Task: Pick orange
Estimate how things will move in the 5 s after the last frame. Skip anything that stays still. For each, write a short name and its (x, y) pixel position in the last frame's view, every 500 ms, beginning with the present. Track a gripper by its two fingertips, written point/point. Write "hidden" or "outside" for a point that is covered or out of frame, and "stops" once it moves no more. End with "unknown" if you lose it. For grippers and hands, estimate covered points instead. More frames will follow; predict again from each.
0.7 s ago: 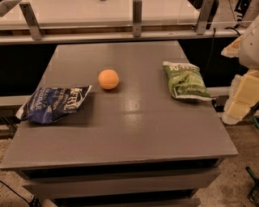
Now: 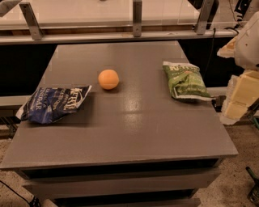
robot gripper: (227, 121)/(219, 53) (188, 125)/(177, 63) (173, 122)/(162, 63) (170, 112)/(160, 54) (161, 98)/(154, 44) (150, 90)/(145, 40) (140, 91)/(137, 46) (132, 93)/(129, 50) (123, 94)/(119, 52) (114, 94)/(109, 57) (109, 91)/(105, 65)

